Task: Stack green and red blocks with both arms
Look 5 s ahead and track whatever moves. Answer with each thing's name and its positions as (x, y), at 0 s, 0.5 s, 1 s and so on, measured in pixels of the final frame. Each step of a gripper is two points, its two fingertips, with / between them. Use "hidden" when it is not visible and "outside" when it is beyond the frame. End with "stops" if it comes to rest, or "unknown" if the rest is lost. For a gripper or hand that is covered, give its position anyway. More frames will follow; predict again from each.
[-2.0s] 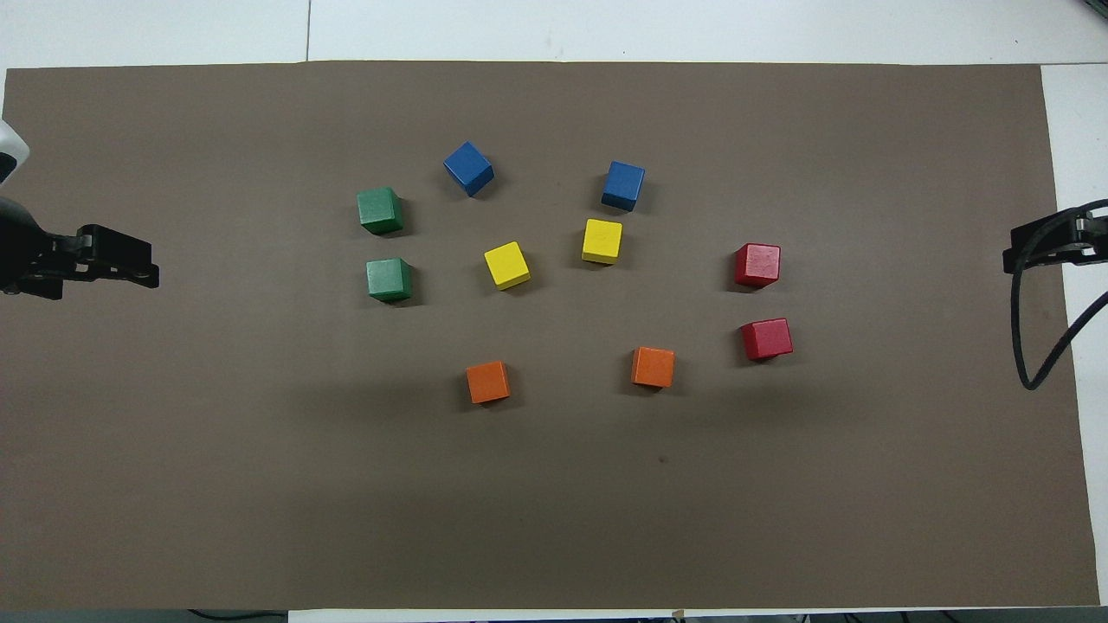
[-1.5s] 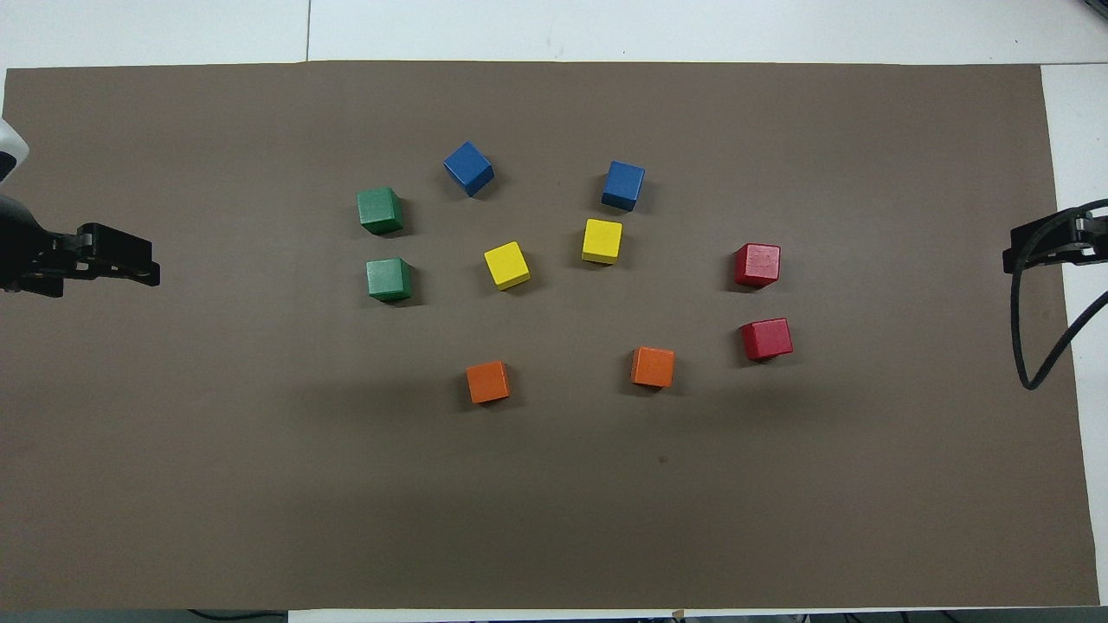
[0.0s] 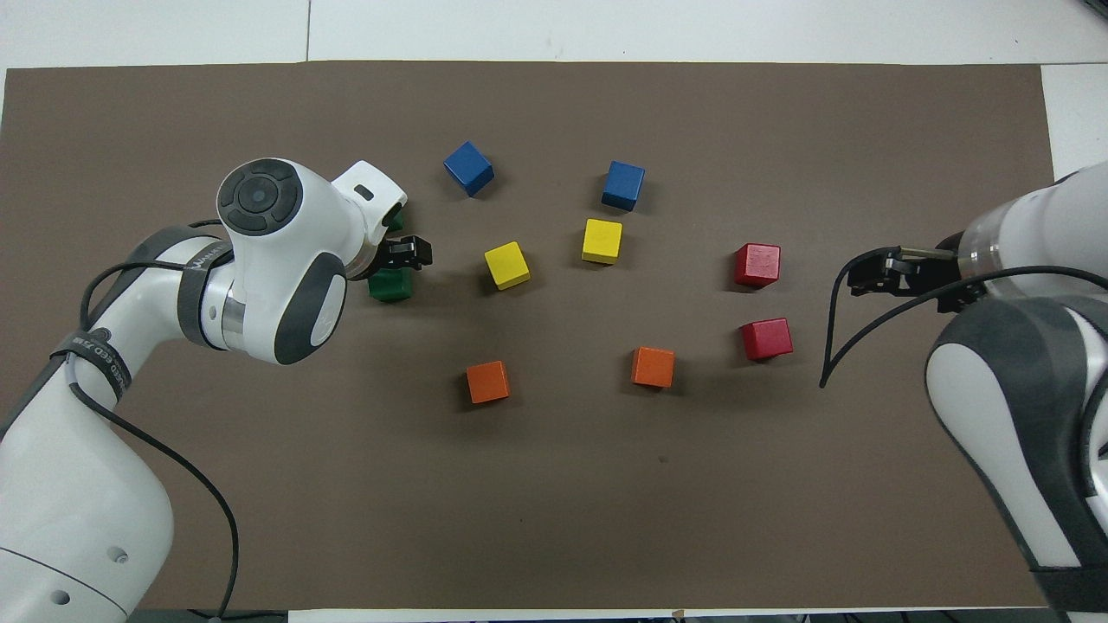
green block: (388, 279) (388, 279) (385, 277) (346, 263) (143, 248) (139, 262) (151, 266) (154, 265) (154, 265) hidden (154, 265)
red block: (765, 339) (765, 339) (765, 339) (765, 339) (766, 339) (785, 335) (940, 296) (942, 287) (930, 287) (914, 296) (910, 297)
robot's left gripper: (414, 259)/(353, 266) (424, 272)/(365, 282) (414, 284)/(377, 290) (369, 261)/(334, 268) (157, 266)/(119, 268) (161, 275)/(126, 272) (171, 278)/(137, 273) (180, 279)/(128, 273) (179, 221)/(110, 219) (376, 201)/(313, 219) (385, 185)/(326, 202)
robot's right gripper: (938, 302)/(858, 286) (840, 320)/(772, 305) (819, 333)/(754, 330) (809, 339)/(747, 337) (787, 341)/(733, 340) (801, 340)/(766, 340) (969, 299)/(930, 301) (964, 289)/(928, 291) (951, 289)/(916, 291) (936, 297)/(901, 299) (932, 299)/(898, 301)

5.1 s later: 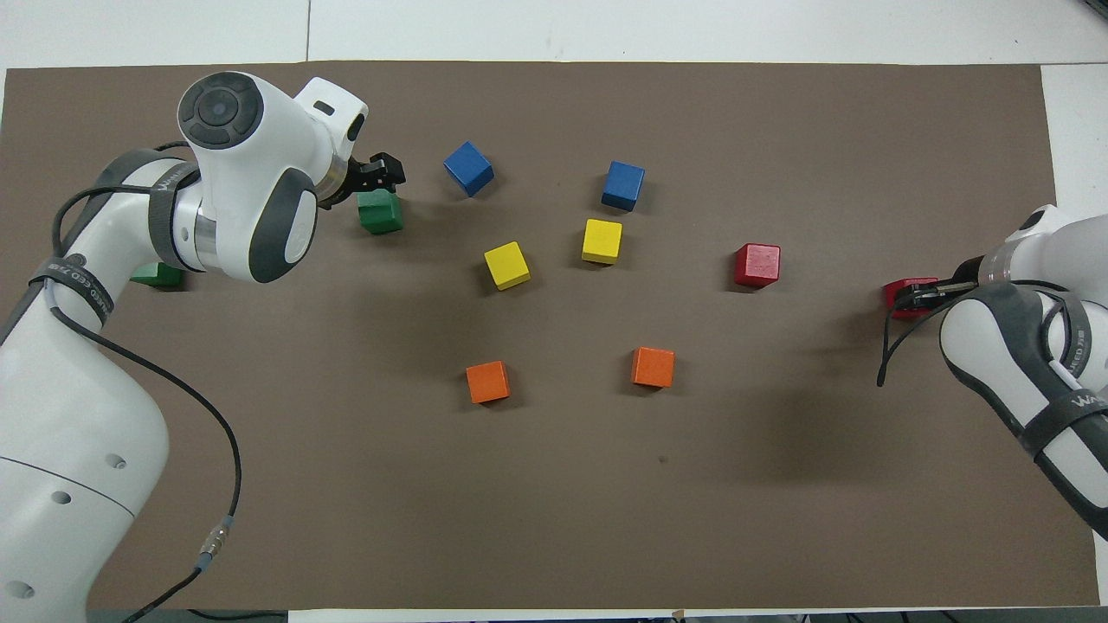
green block: (379, 211) (379, 211) (378, 212) (316, 214) (155, 218) (126, 248) (131, 257) (126, 255) (122, 250) (134, 242) (135, 252)
red block: (757, 265) (757, 265) (757, 265) (757, 265) (757, 265) (757, 265) (757, 265) (773, 266) (811, 269) (925, 284) (946, 290)
robot's left gripper: (387, 183)/(328, 199) (399, 193)/(342, 208) (397, 201)/(354, 209) (387, 202)/(354, 208) (176, 208)/(136, 211) (150, 245)/(114, 240) (154, 253)/(119, 246) (137, 259)/(102, 254) (141, 253)/(106, 250) (160, 236)/(124, 233) (158, 250)/(122, 247)
robot's right gripper: (932, 299)/(898, 301) (947, 298)/(887, 302) (884, 288)/(820, 286) (834, 299)/(769, 294) (821, 285)/(759, 282) (805, 273)/(744, 271) (796, 266)/(737, 263) (778, 267)/(744, 266) (812, 273)/(775, 270) (961, 281)/(921, 282) (962, 294)/(924, 296)

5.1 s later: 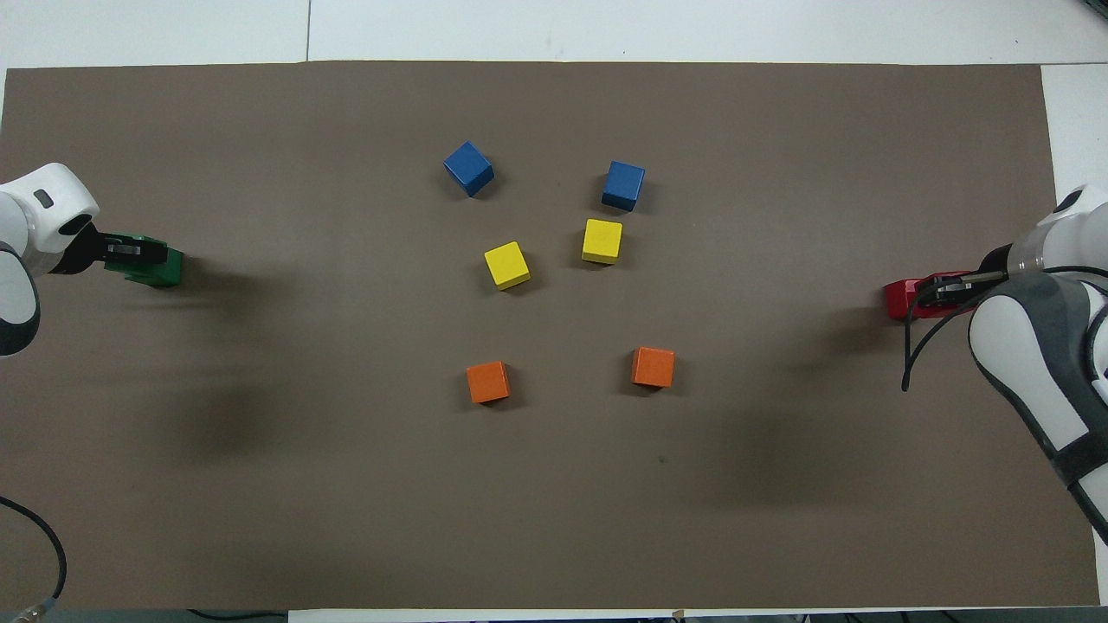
robot's left gripper: (158, 251)/(122, 248) (156, 251)/(121, 248) (155, 250)/(120, 247) (154, 250)/(119, 246) (155, 251)/(120, 248) (159, 249)/(97, 243) (132, 233)/(66, 227) (113, 213)/(34, 216) (119, 238)/(32, 244) (120, 247)/(32, 255) (124, 281)/(34, 288)
robot's right gripper: (959, 296)/(921, 299) (954, 297)/(917, 300) (951, 294)/(914, 296) (952, 290)/(915, 293) (951, 291)/(914, 293) (948, 293)/(912, 296) (948, 293)/(912, 296) (965, 293)/(902, 297) (966, 291)/(900, 295) (1032, 269)/(948, 279) outside/(1010, 311)

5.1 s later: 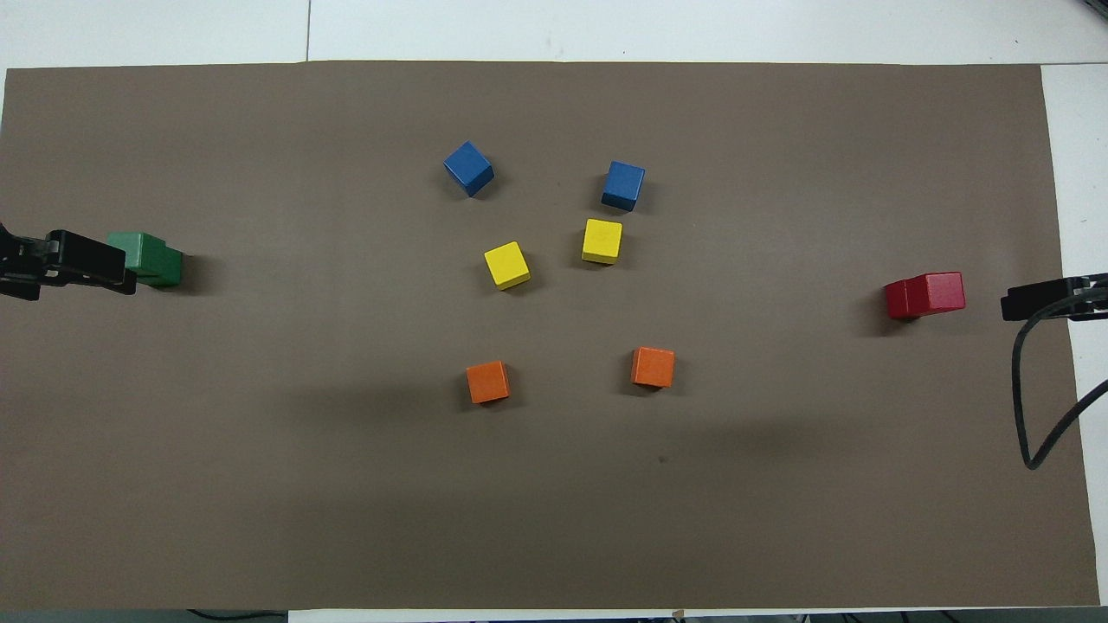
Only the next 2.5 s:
robot's right gripper: outside/(1010, 308) (1092, 291)/(994, 289) (1090, 289)/(993, 287) (1060, 288)/(964, 288) stops

